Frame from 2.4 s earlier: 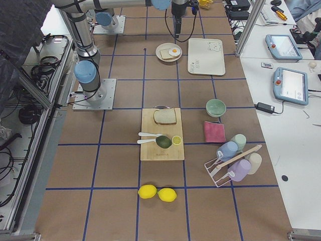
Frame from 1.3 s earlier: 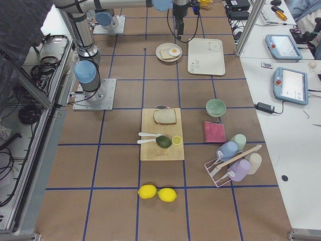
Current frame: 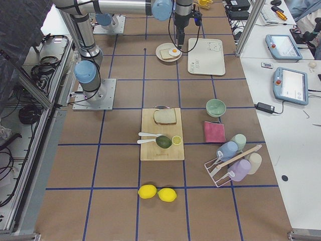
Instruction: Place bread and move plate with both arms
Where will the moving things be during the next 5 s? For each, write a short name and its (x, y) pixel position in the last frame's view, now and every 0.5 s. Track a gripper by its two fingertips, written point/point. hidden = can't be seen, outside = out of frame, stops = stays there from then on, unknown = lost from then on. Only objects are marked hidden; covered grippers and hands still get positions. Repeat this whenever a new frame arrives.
bread slice with brown crust: (165, 116) (165, 116) (165, 116) (165, 116) (165, 116) (166, 115) (167, 112) (169, 108) (170, 92) (171, 64) (172, 49)
robot's right gripper: (178, 40)/(179, 49) (175, 69)/(176, 79) (172, 96)/(173, 104) (168, 107)/(169, 112) (166, 110)/(167, 113) (165, 111)/(166, 112) (167, 109)/(167, 110) (169, 106)/(169, 107) (176, 85)/(176, 85) (177, 50)/(177, 51) (171, 39)/(171, 39)

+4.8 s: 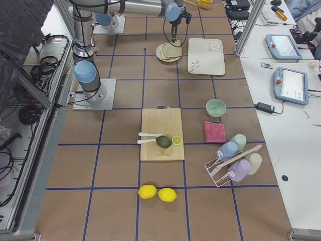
robot's left gripper: outside outside outside outside outside outside outside/(168, 5) (169, 12)/(171, 18) (170, 20)/(173, 25) (174, 27)/(175, 32) (173, 36)/(173, 41)
robot's right gripper: (173, 42)/(173, 42) (170, 40)/(170, 40) (170, 41)/(171, 41) (169, 43)/(169, 43) (169, 34)/(169, 41) (180, 35)/(181, 44) (180, 30)/(182, 39) (182, 34)/(184, 44) stops

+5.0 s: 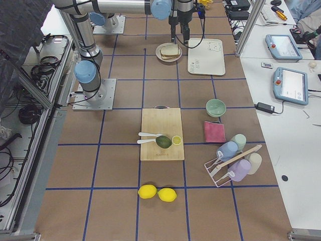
bread slice with brown crust: (170, 50) (169, 50) (169, 50) (169, 49) (173, 49) (181, 47) (192, 44) (199, 46) (204, 50) (205, 52) (206, 53)
round cream plate: (169, 52) (169, 52) (169, 52) (169, 52) (172, 51) (180, 49) (191, 45) (198, 47) (203, 52) (204, 55) (205, 56)
sandwich base bread slice: (168, 54) (168, 53) (168, 53) (168, 53) (171, 53) (180, 51) (191, 48) (197, 50) (202, 54) (203, 56) (204, 57)
robot's left gripper: (172, 36)/(173, 41) (170, 40)/(169, 44) (169, 41)/(169, 45) (169, 44)/(169, 44) (172, 42)/(172, 43) (177, 37)/(177, 37) (191, 33)/(191, 33) (200, 38)/(200, 38) (204, 41)/(204, 42) (207, 39)/(207, 41) (204, 21)/(204, 25)

